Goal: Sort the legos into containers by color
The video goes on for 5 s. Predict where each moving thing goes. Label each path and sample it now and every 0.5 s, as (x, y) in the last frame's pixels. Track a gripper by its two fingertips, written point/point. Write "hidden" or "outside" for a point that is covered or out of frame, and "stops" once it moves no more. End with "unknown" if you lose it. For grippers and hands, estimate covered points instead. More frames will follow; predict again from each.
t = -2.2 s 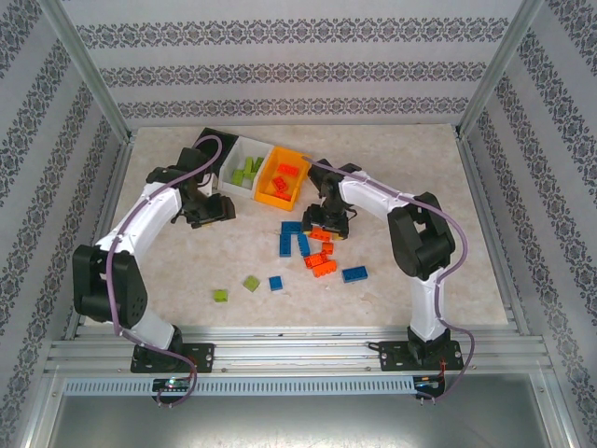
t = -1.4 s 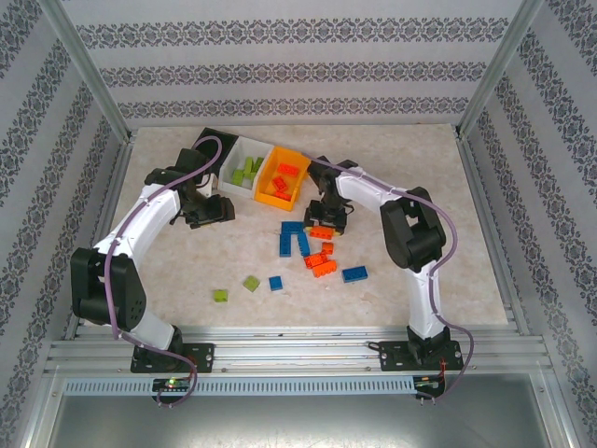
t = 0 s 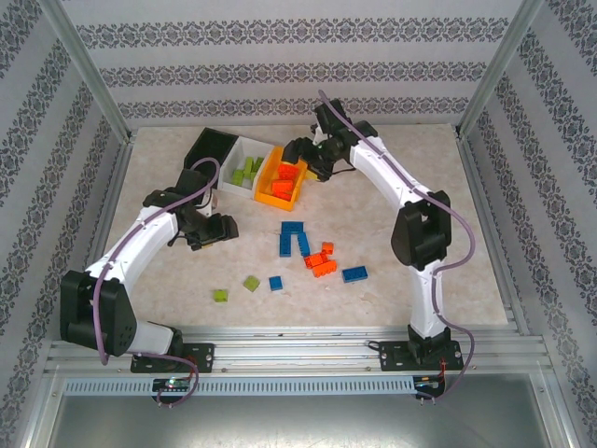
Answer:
long blue brick: (354, 274) (354, 274) (354, 274) (349, 272) (351, 269) (347, 243) (312, 189) (290, 161) (259, 159) (251, 166) (265, 175)
robot's left gripper: (213, 243)/(233, 237) (225, 245)/(245, 240) (239, 237)/(259, 233) (239, 238)/(259, 234) (238, 238)/(259, 234) (238, 238)/(260, 234) (232, 238)/(254, 235) (216, 249)/(239, 245) (208, 232)/(227, 221) (197, 193)/(208, 175) (201, 168)/(213, 153)
robot's right gripper: (286, 162)/(306, 174) (336, 233)/(362, 241) (345, 272)/(372, 276) (341, 275)/(367, 275) (344, 273)/(358, 273) (342, 250)/(350, 250) (304, 186)/(311, 190) (283, 156)/(288, 160) (255, 153)/(260, 158) (241, 169)/(246, 174) (257, 173)/(263, 177)

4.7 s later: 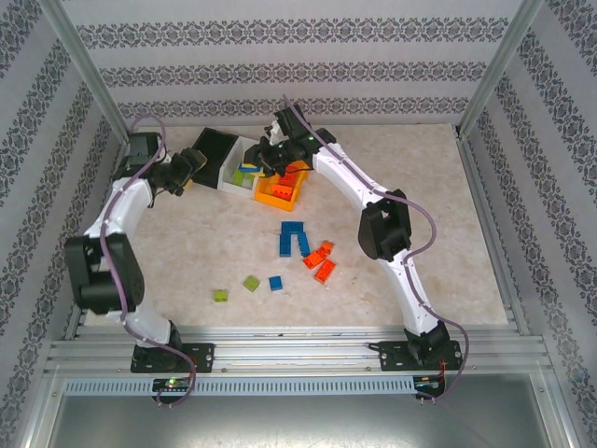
black bin: (210, 158) (210, 158) (234, 166) (248, 170) (254, 173) stops
white bin: (245, 168) (245, 168) (271, 173) (286, 178) (293, 180) stops
orange bin: (282, 178) (282, 178) (310, 183) (325, 187) (332, 189) stops
long orange brick: (281, 190) (281, 190) (308, 194) (323, 198) (330, 200) (330, 200) (330, 200) (330, 200) (330, 200) (330, 200) hidden
long blue brick: (250, 169) (273, 178) (308, 183) (329, 189) (319, 186) (283, 176) (254, 168) (262, 172) stops
robot's left gripper: (191, 180)/(203, 163) (211, 160)/(223, 146) (246, 166)/(261, 154) (264, 183)/(281, 173) (245, 167)/(264, 158) (203, 202)/(223, 190) (193, 231)/(215, 218) (194, 239)/(215, 224) (203, 244)/(224, 229) (215, 263)/(235, 248) (220, 259)/(240, 243)
robot's right gripper: (244, 166)/(249, 171) (266, 175)/(271, 180) (300, 179)/(306, 184) (329, 189)/(335, 194) (323, 177)/(329, 182) (269, 164)/(276, 167) (251, 159)/(263, 167) (260, 149)/(272, 159) (272, 144)/(289, 152) (292, 212)/(314, 211) (295, 235)/(314, 231)

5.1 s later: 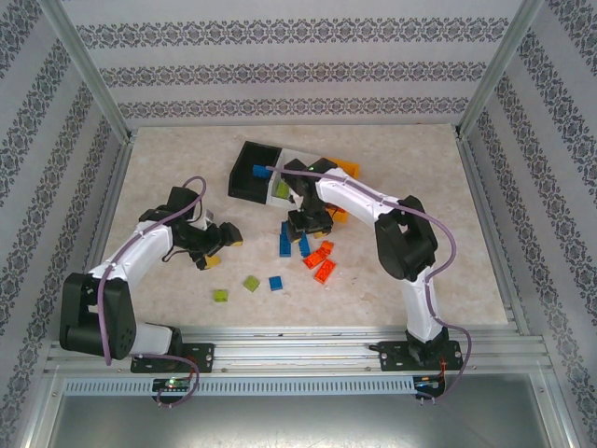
long blue brick: (303, 245) (304, 243) (308, 238) (269, 180) (255, 177) (258, 184) stops
robot's left gripper: (221, 259)/(241, 244) (221, 257)/(241, 242) (222, 254)/(241, 238) (218, 251)/(238, 236) (213, 253)/(235, 238) (227, 247)/(252, 237) (229, 249)/(254, 237) (233, 260)/(257, 248) (228, 260)/(253, 247) (229, 263)/(254, 249) (235, 256)/(259, 242)
robot's right gripper: (297, 241)/(315, 237) (302, 247)/(312, 246) (302, 238)/(309, 237) (262, 166)/(268, 169) (262, 150)/(275, 161) (296, 170)/(317, 182) (318, 242)/(346, 249) (310, 272)/(339, 265) (316, 277)/(340, 262) (320, 277)/(333, 269) (319, 261)/(324, 259)

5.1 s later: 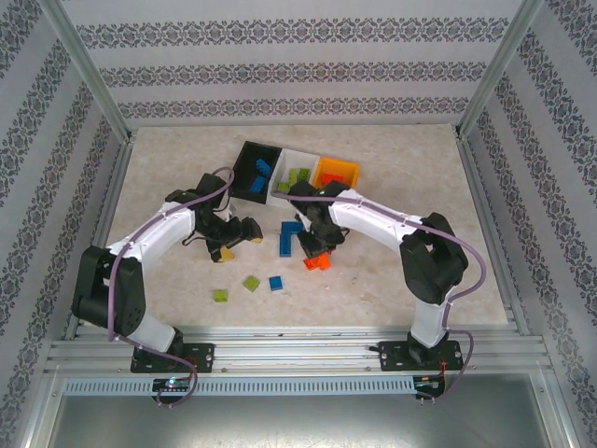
long orange brick: (322, 259) (277, 193) (253, 174) (250, 173) (250, 173) (251, 173) (252, 171) (251, 168) hidden hidden hidden
robot's left gripper: (234, 255)/(259, 241) (227, 255)/(252, 242) (205, 259)/(234, 247) (203, 257)/(232, 245) (224, 193)/(244, 183) (249, 176)/(265, 173) (244, 172)/(258, 171) (244, 171)/(256, 169) (250, 171)/(258, 169) (248, 171)/(258, 169) (251, 166)/(254, 166)
robot's right gripper: (315, 255)/(321, 253) (273, 181)/(277, 183) (247, 151)/(258, 160) (251, 146)/(265, 157) (263, 153)/(276, 159) (319, 176)/(331, 182) (326, 192)/(338, 198) (329, 200)/(341, 206) (325, 205)/(337, 211) (321, 209)/(333, 215) (323, 213)/(335, 218)

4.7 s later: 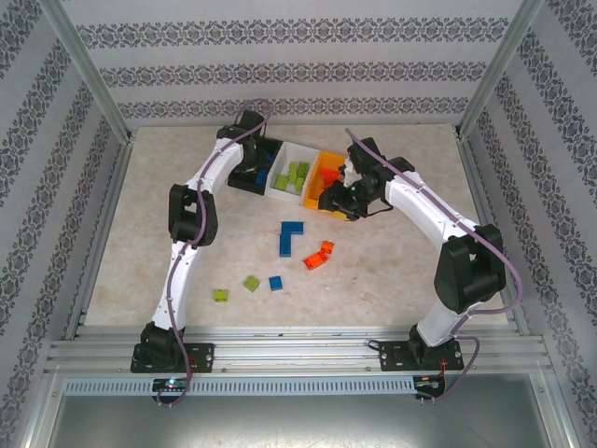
orange bin: (330, 183) (330, 183) (329, 184) (329, 184) (329, 165) stops
long orange brick: (327, 194) (327, 195) (327, 195) (327, 195) (331, 172) stops
robot's left gripper: (248, 170)/(257, 168) (251, 167)/(251, 167) (245, 184)/(245, 184) (248, 161)/(257, 159) (240, 166)/(256, 166) (241, 173)/(254, 173) (243, 173)/(247, 173) (247, 174)/(247, 174) (247, 175)/(259, 173) (223, 150)/(240, 146) (230, 166)/(233, 165)
robot's right gripper: (320, 210)/(333, 216) (322, 213)/(335, 218) (318, 217)/(331, 222) (318, 219)/(331, 224) (321, 218)/(335, 223) (323, 218)/(336, 223) (323, 218)/(336, 223) (323, 219)/(336, 224) (316, 216)/(329, 221) (305, 212)/(319, 217) (304, 217)/(318, 220)

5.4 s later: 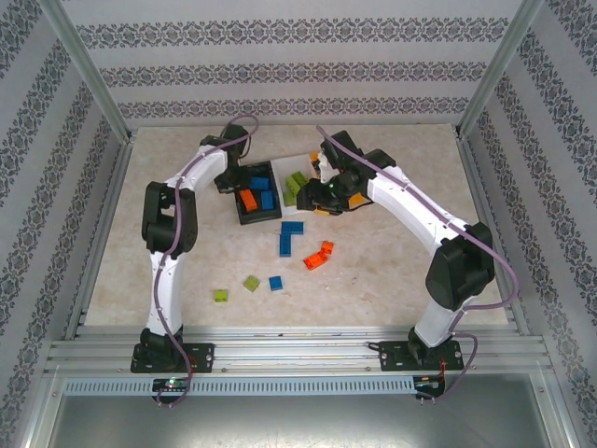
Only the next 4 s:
black bin: (255, 192) (264, 199) (273, 207) (276, 209) (271, 204) (274, 204) (278, 206) (281, 206) (284, 205)
white bin: (296, 185) (305, 192) (314, 200) (318, 204) (315, 204) (315, 215) (316, 223) (318, 222) (322, 221)
orange bin: (337, 177) (346, 186) (356, 194) (361, 201) (358, 205) (357, 225) (357, 239) (359, 240) (362, 240)
long blue brick: (258, 183) hidden hidden hidden hidden hidden hidden hidden (300, 194)
long blue brick: (267, 200) (276, 208) (285, 216) (288, 219) (284, 215) (284, 215) (285, 216) (288, 216) (291, 216)
long orange brick: (248, 200) hidden hidden hidden (270, 214) (273, 213) (277, 212) (285, 204) (295, 192)
small orange brick: (326, 247) (326, 247) (326, 247) (326, 247) (326, 247) (324, 255) (322, 261) stops
long blue brick: (292, 227) (297, 233) (303, 239) (306, 243) (306, 243) (305, 246) stops
robot's left gripper: (235, 190)/(238, 190) (249, 209)/(262, 206) (203, 201)/(217, 194) (201, 215)/(215, 209) (201, 216)/(215, 210) (201, 216)/(215, 210) (202, 217)/(216, 211) (202, 216)/(216, 210) (205, 214)/(219, 207)
robot's right gripper: (300, 209)/(315, 212) (286, 211)/(301, 212) (270, 229)/(283, 223) (270, 225)/(283, 213) (264, 220)/(275, 208) (265, 214)/(278, 206) (274, 213)/(283, 209) (281, 210)/(288, 208) (289, 187)/(297, 187)

